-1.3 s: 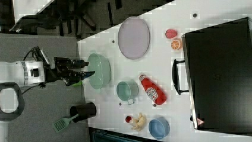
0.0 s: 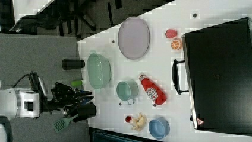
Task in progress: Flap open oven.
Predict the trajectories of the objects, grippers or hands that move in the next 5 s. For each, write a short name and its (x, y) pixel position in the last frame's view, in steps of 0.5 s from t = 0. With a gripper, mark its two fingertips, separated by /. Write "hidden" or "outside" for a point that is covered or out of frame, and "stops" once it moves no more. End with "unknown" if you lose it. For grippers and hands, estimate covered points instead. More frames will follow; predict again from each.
oven door with black handle: (186, 76) (186, 76) (186, 76) (186, 76) (186, 76) (186, 76) (184, 76) (181, 76) (178, 75) stops
robot gripper: (92, 93)/(94, 97) (123, 85)/(124, 89) (149, 81)/(150, 83) (167, 81)/(167, 83) (184, 81)/(185, 83) (188, 80)/(188, 81) (183, 79)/(183, 80) (177, 78)/(177, 80) (171, 77)/(171, 79) (169, 76)/(169, 77) (150, 72)/(151, 73)

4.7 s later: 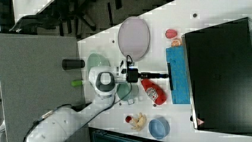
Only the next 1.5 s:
robot gripper: (168, 75)/(168, 76) (140, 75)/(140, 77) (116, 83)/(117, 85) (92, 90)/(93, 94)

